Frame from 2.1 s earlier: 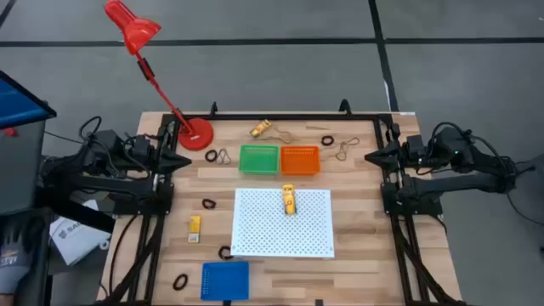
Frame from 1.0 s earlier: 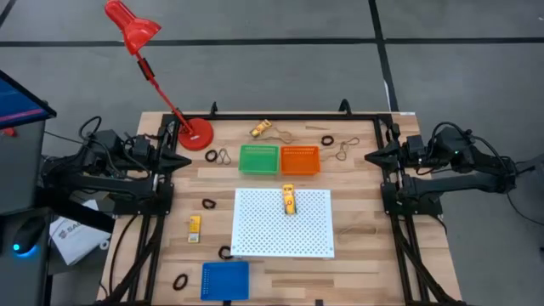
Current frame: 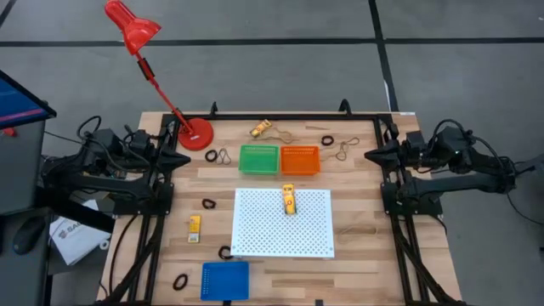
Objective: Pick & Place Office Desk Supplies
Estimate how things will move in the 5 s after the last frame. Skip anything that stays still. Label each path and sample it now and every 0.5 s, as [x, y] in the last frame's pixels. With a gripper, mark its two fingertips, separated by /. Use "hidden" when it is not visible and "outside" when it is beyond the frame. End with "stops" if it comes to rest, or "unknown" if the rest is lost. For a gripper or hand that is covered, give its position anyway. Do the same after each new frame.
robot's left gripper: [194, 160]/[194, 160] [205, 161]/[205, 161] [223, 157]/[223, 157] [221, 125]/[221, 125] [227, 130]/[227, 130] [228, 135]/[228, 135] stops
robot's right gripper: [364, 156]/[364, 155] [365, 152]/[364, 151] [350, 169]/[350, 168] [330, 179]/[329, 178] [315, 201]/[315, 193] [307, 195]/[297, 188] [292, 192]/[282, 185] [276, 188]/[279, 175] [280, 185]/[284, 174] [296, 165]/[299, 157] [293, 176]/[295, 171]

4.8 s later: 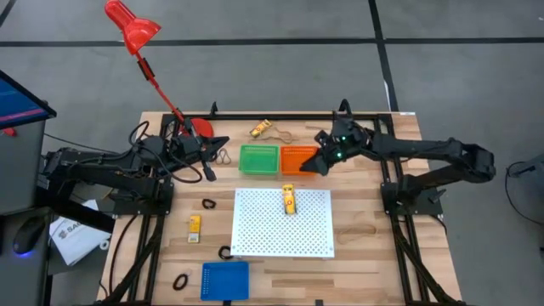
yellow toy car: [289, 199] [289, 199] [289, 200] [290, 200] [290, 200] [286, 201] [288, 200] [295, 175] [304, 157] [312, 144] [308, 153]
robot's left gripper: [230, 137]/[230, 137] [230, 137]/[230, 137] [230, 137]/[230, 137] [230, 137]/[230, 137] [230, 138]/[230, 138] [230, 138]/[230, 138] [229, 136]/[229, 136] [220, 124]/[220, 124] stops
robot's right gripper: [298, 169]/[301, 165] [289, 185]/[292, 180] [288, 187]/[290, 182] [288, 187]/[289, 185] [288, 185]/[288, 185] [284, 186]/[284, 186] [289, 183]/[289, 183] [299, 161]/[299, 161] [310, 139]/[310, 139] [314, 135]/[314, 135] [309, 143]/[309, 143]

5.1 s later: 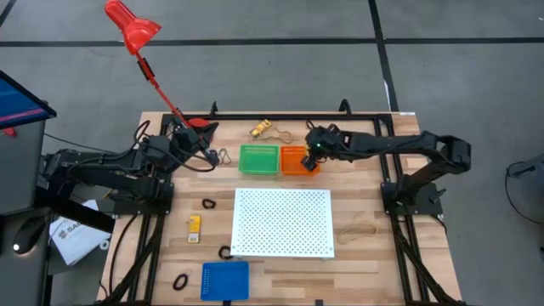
robot's left gripper: [219, 122]/[219, 122] [219, 122]/[219, 122] [219, 122]/[219, 122] [219, 123]/[219, 123] [212, 122]/[213, 122] [203, 154]/[211, 165] [184, 186]/[196, 195] [182, 207]/[195, 216] [184, 224]/[199, 228] [189, 227]/[204, 231] [188, 226]/[202, 229]
robot's right gripper: [308, 145]/[308, 145] [306, 148]/[310, 144] [312, 143]/[320, 135] [317, 138]/[323, 131] [316, 145]/[320, 139] [322, 145]/[326, 138] [324, 153]/[328, 145] [324, 166]/[327, 157] [325, 173]/[327, 164] [328, 185]/[329, 175] [331, 191]/[332, 181]

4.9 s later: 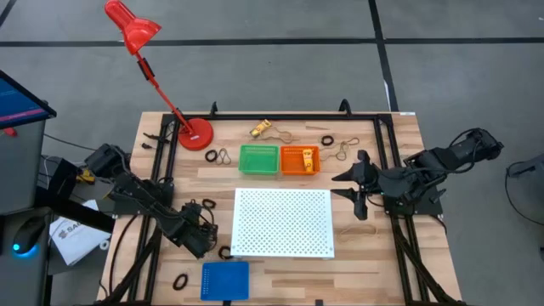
flat yellow and grey case: hidden hidden [207, 203] [216, 190] [235, 177] [250, 169] [254, 172] [255, 171] [259, 167] [265, 165] [269, 166]
black hair tie: [208, 203] [208, 203] [215, 194] [217, 192] hidden hidden hidden hidden hidden hidden hidden
robot's left gripper: [189, 227]/[204, 230] [191, 224]/[198, 225] [201, 206]/[207, 207] [217, 185]/[221, 188] [234, 169]/[237, 175] [255, 165]/[256, 172] [256, 167]/[255, 176] [256, 165]/[256, 173] [257, 158]/[256, 167] [270, 162]/[270, 171] [271, 162]/[271, 171]
robot's right gripper: [331, 191]/[332, 181] [331, 191]/[332, 181] [330, 187]/[332, 177] [325, 185]/[327, 175] [298, 186]/[300, 175] [280, 183]/[284, 173] [275, 189]/[282, 174] [269, 188]/[275, 170] [267, 189]/[272, 170] [267, 183]/[273, 164] [268, 177]/[275, 159]

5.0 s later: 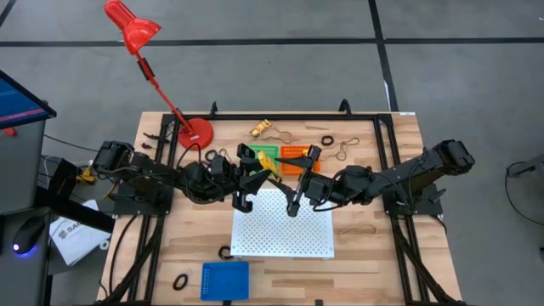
flat yellow and grey case: [269, 166] [270, 165] [275, 162] [297, 139] [316, 122] [316, 136] [305, 147] [301, 155] [299, 161] [299, 164] [298, 168]
robot's left gripper: [271, 162]/[271, 171] [272, 161]/[272, 170] [277, 160]/[278, 168] [268, 162]/[270, 170] [235, 164]/[235, 172] stops
robot's right gripper: [268, 177]/[275, 159] [271, 171]/[273, 165] [277, 167]/[278, 164] [300, 140]/[303, 138] [326, 122]/[327, 121] [317, 140]/[318, 139] [308, 151]/[309, 149] [308, 150]/[308, 149] [308, 155]/[308, 154] [307, 157]/[308, 155] [305, 154]/[308, 146]

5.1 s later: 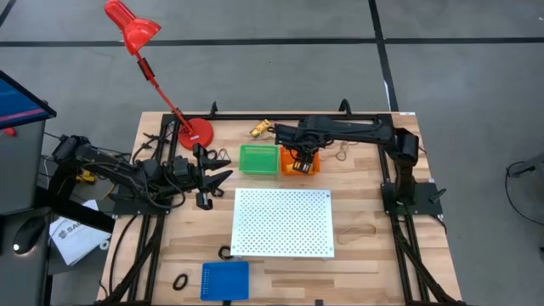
robot's left gripper: [232, 162]/[233, 170] [230, 157]/[232, 165] [224, 148]/[227, 155] [219, 142]/[224, 148] [213, 133]/[218, 138] [208, 121]/[214, 125] [221, 110]/[227, 114] [239, 85]/[244, 89] [245, 94]/[249, 98] [244, 108]/[247, 112] [248, 119]/[251, 123]
robot's right gripper: [305, 155]/[308, 146] [313, 142]/[318, 133] [331, 150]/[338, 142] [331, 135]/[341, 127] [314, 125]/[322, 117] [308, 107]/[316, 97] [313, 91]/[322, 79] [320, 87]/[329, 75] [319, 90]/[328, 78] [318, 93]/[326, 82] [318, 94]/[326, 83]

